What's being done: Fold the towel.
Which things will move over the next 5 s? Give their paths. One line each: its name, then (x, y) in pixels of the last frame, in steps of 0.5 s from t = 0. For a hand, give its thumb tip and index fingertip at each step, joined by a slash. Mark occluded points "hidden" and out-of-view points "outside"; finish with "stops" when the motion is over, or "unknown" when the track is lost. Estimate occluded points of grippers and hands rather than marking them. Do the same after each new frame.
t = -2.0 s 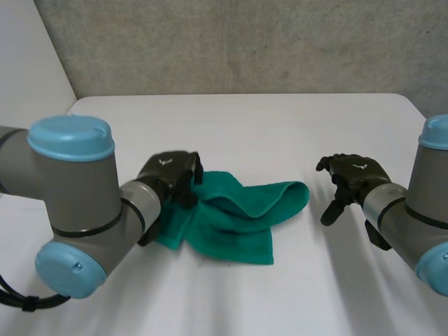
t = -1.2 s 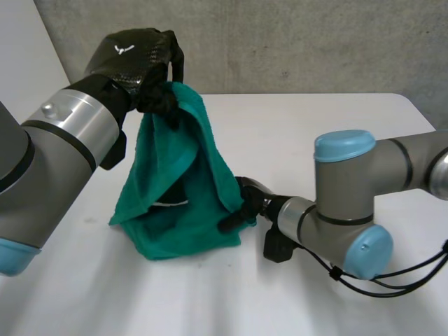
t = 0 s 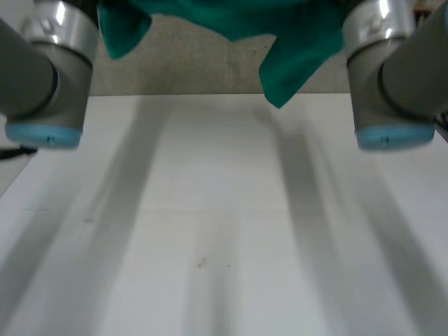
green towel: (231, 18) (221, 170) (224, 176) (224, 181) (228, 180) (239, 180) (247, 182) (250, 180) (250, 194) (244, 220) (242, 205)
left robot hand: outside (151, 189)/(159, 170) (137, 183)/(143, 165) (146, 200)/(151, 172) (143, 228)/(150, 180) (137, 240)/(139, 195) (145, 236)/(149, 208) (159, 205)/(160, 184) (120, 205)/(120, 188) (91, 228)/(92, 212) (107, 200)/(108, 183)
right robot hand: outside (301, 204)/(287, 168) (333, 207)/(321, 171) (336, 213)/(324, 189) (359, 186)/(350, 169) (390, 162)/(384, 146) (392, 175)/(387, 160) (389, 180)/(384, 165) (404, 220)/(383, 193) (413, 254)/(377, 221) (365, 195)/(350, 172)

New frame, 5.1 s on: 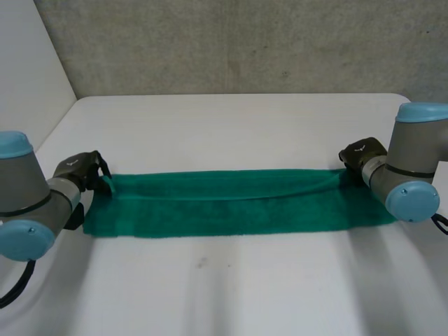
green towel: (242, 202) (242, 202) (242, 200) (242, 200) (242, 200) (242, 199) (242, 199) (269, 201) (287, 203) stops
left robot hand: (110, 194)/(111, 178) (113, 180)/(113, 158) (115, 155)/(115, 144) (134, 165)/(136, 149) (153, 175)/(155, 158) (143, 160)/(145, 139) (127, 197)/(132, 161) (129, 208)/(134, 150) (122, 212)/(128, 152) (120, 217)/(126, 156) (122, 222)/(129, 161)
right robot hand: (356, 183)/(344, 162) (352, 182)/(339, 141) (347, 162)/(341, 119) (340, 181)/(328, 135) (321, 182)/(311, 136) (331, 160)/(326, 116) (375, 216)/(362, 174) (421, 205)/(416, 185) (343, 180)/(332, 150) (305, 179)/(289, 141) (359, 199)/(345, 165)

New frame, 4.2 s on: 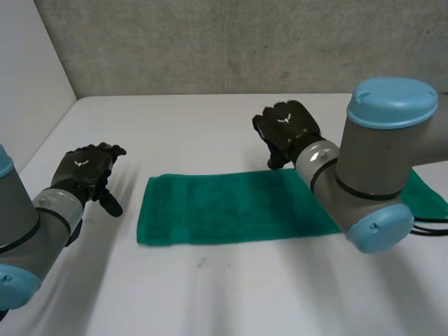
green towel: (287, 203) (287, 203) (287, 203) (287, 203) (289, 202) (263, 199) (232, 205) (223, 211) (240, 214) (234, 220) (230, 226)
left robot hand: (119, 213)/(125, 153) (121, 219)/(127, 158) (123, 225)/(130, 163) (125, 230)/(132, 169) (127, 231)/(135, 170) (126, 229)/(133, 167) (124, 217)/(131, 155) (158, 217)/(166, 159) (174, 236)/(184, 179) (159, 230)/(169, 164) (196, 227)/(203, 162)
right robot hand: (272, 167)/(255, 126) (327, 187)/(311, 151) (381, 207)/(367, 175) (435, 227)/(423, 200) (440, 215)/(429, 192) (334, 179)/(308, 152) (213, 202)/(173, 160) (244, 230)/(220, 191) (310, 223)/(299, 194) (249, 232)/(224, 202) (252, 224)/(225, 174)

